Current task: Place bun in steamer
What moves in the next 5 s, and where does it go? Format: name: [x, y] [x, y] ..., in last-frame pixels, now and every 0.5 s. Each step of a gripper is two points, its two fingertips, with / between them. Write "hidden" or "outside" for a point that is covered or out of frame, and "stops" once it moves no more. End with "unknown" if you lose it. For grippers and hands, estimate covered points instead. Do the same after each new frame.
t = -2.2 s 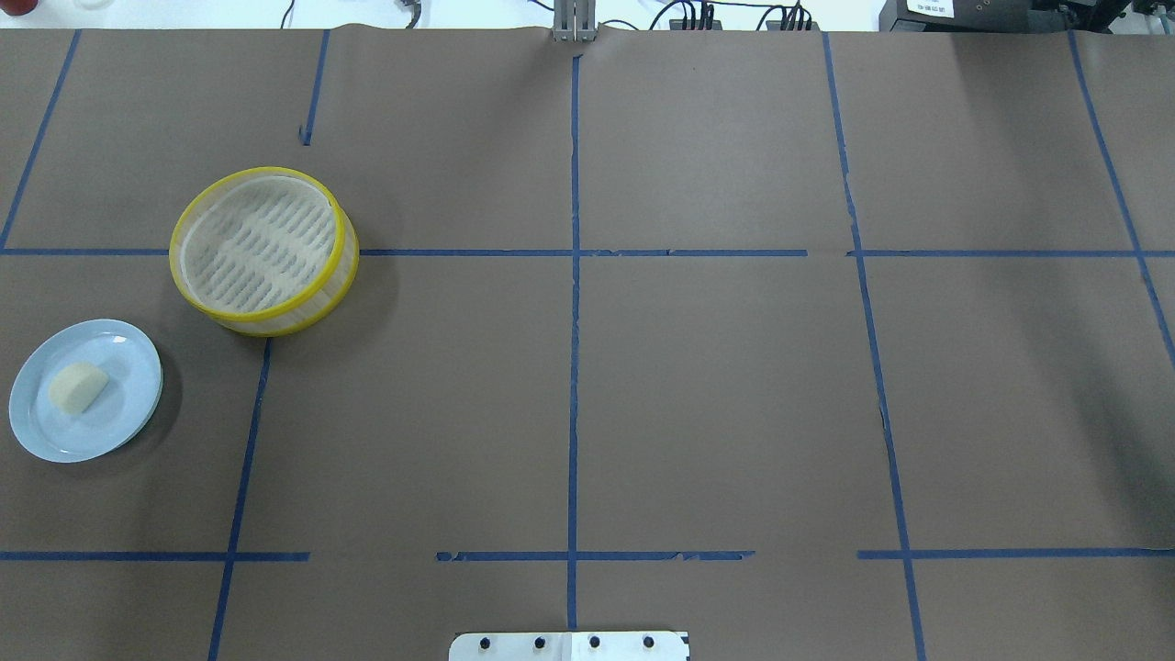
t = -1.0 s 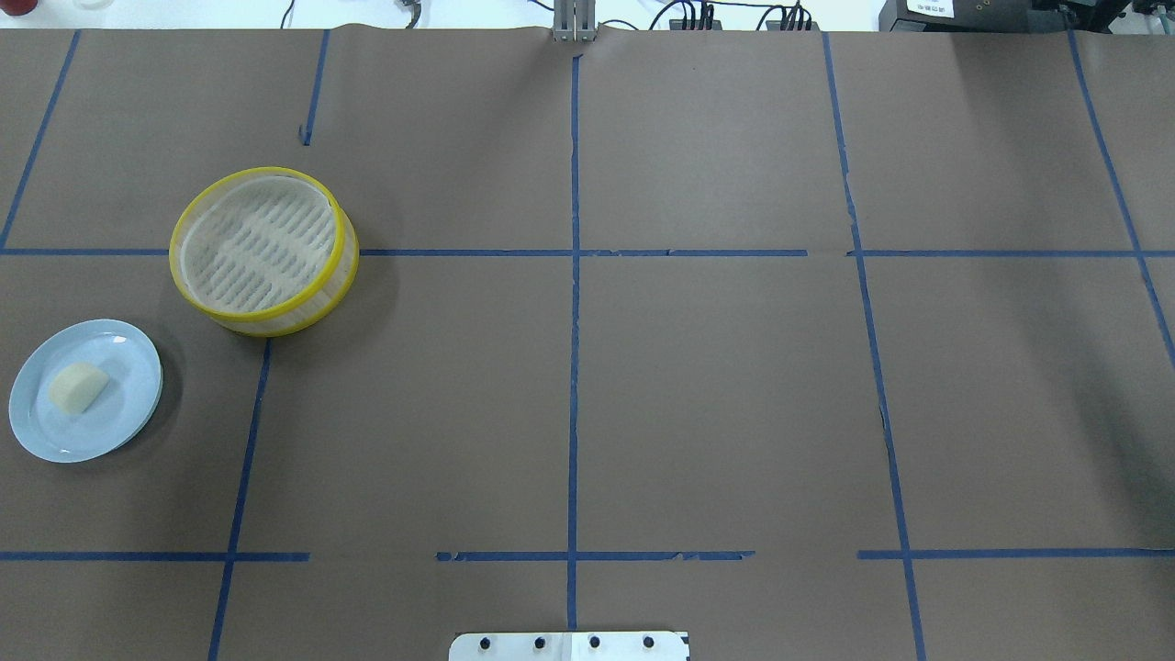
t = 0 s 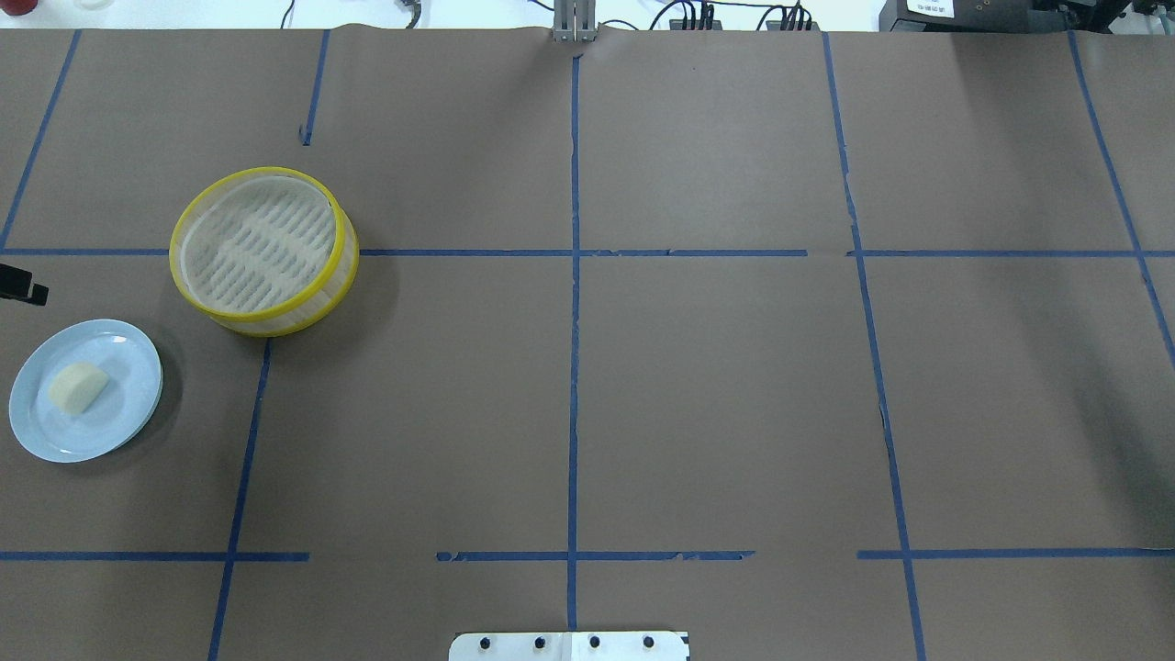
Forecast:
white bun: [77, 387] [77, 387] [77, 387] [77, 387] [77, 387] [77, 387] [78, 387] [80, 385] [77, 383] [71, 368] [93, 259]
robot's left gripper: outside/[41, 300] outside/[66, 348] [20, 369]/[89, 366] [39, 385]/[106, 383] [44, 387]/[109, 386] [51, 388]/[103, 387] [61, 389]/[95, 388] [69, 386]/[89, 386] [62, 386]/[80, 386] [20, 340]/[39, 341] [16, 217]/[38, 219]

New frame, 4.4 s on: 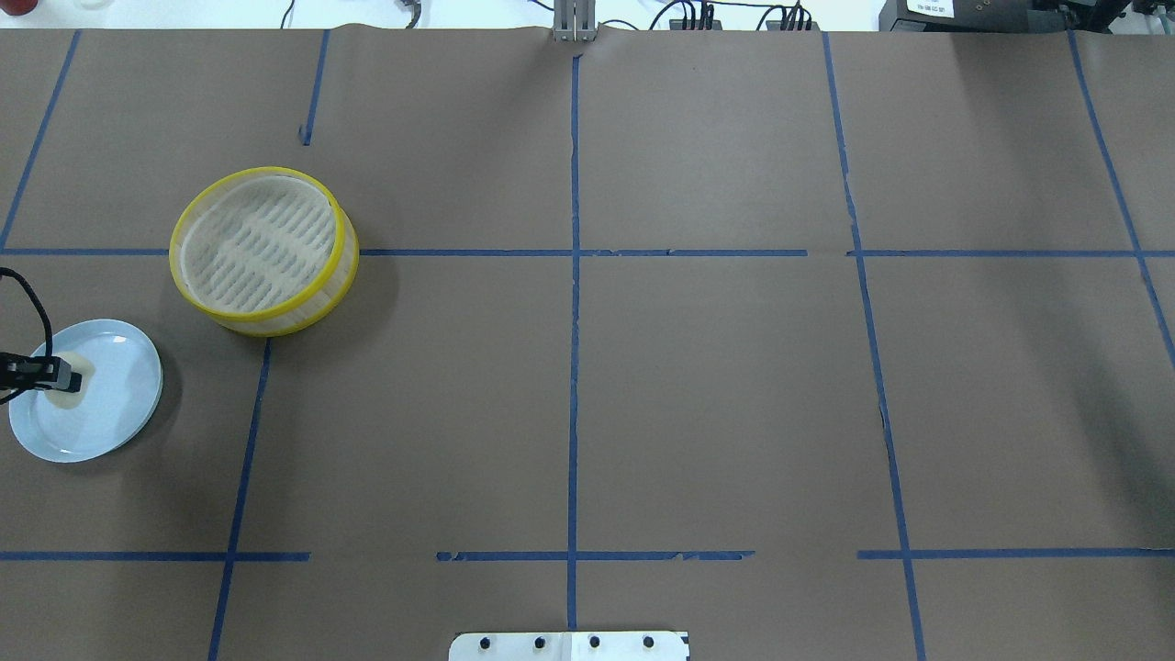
white bun: [68, 382] [90, 273] [113, 172] [162, 199] [212, 226] [261, 253] stops
robot's left gripper: [29, 351]/[48, 352] [7, 231]/[29, 233] [101, 173]/[123, 174] [221, 229]/[239, 230] [248, 248]/[266, 249] [248, 250]/[273, 252] [225, 245]/[291, 248] [207, 212]/[278, 216] [84, 137]/[163, 135] outside outside

